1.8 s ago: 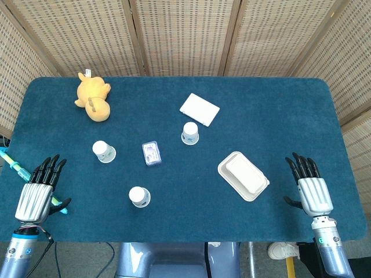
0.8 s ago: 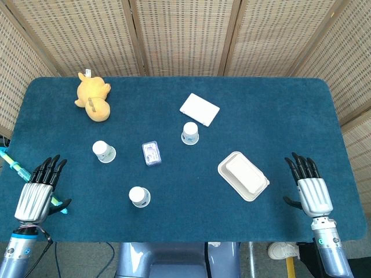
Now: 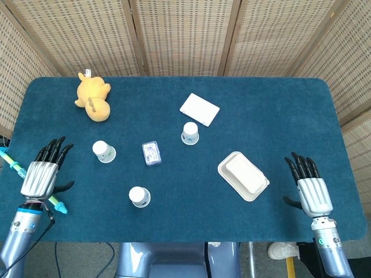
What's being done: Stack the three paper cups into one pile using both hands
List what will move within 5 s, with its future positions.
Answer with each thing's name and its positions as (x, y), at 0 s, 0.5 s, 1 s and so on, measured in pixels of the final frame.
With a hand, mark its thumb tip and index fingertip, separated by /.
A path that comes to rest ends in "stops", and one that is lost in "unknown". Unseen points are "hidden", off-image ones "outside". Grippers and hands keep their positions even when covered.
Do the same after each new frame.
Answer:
white paper cup: (104, 152) (104, 152) (104, 152) (105, 152) (108, 153) (112, 160) (119, 186) (131, 191) (136, 191) (139, 196) (139, 196)
left robot hand: (74, 182)/(73, 145) (82, 162)/(85, 133) (93, 159)/(96, 134) (98, 159)/(101, 138) (101, 160)/(104, 139) (104, 167)/(108, 148) (110, 192)/(118, 173) (121, 197)/(130, 178) (127, 196)/(136, 177) (124, 197)/(135, 178) (122, 192)/(136, 160)

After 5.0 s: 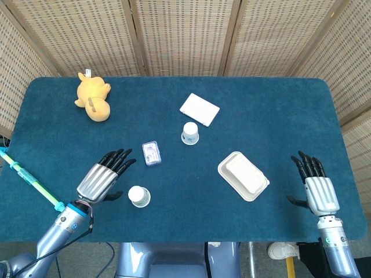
white paper cup: (190, 133) (190, 133) (190, 133) (190, 133) (190, 133) (190, 134) (188, 136) (175, 137) (160, 155) (146, 178) (141, 193)
left robot hand: (122, 192)/(136, 160) (81, 192)/(79, 155) (76, 189)/(73, 152) (73, 186)/(69, 149) (72, 185)/(68, 148) (72, 184)/(67, 147) (72, 183)/(67, 146) (75, 185)/(71, 148) (76, 188)/(74, 151) (77, 190)/(76, 153) (79, 190)/(78, 153)
right robot hand: (287, 196)/(291, 156) (275, 188)/(274, 153) (238, 160)/(233, 130) (216, 144)/(210, 116) (207, 142)/(199, 116) (199, 142)/(192, 120) (194, 142)/(188, 123) (182, 141)/(176, 123) (168, 160)/(160, 142) (155, 182)/(146, 164) (150, 197)/(139, 180)

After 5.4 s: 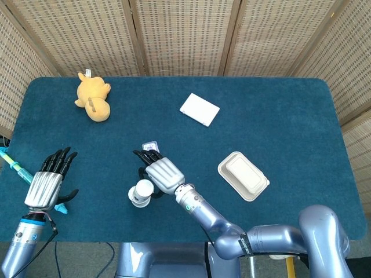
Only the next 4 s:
right robot hand: (151, 195)/(141, 178) (149, 198)/(136, 179) (151, 194)/(136, 173) (159, 187)/(143, 166) (154, 186)/(138, 164) (145, 190)/(130, 167) (138, 195)/(122, 171) (137, 195)/(120, 170) (165, 179)/(148, 150)

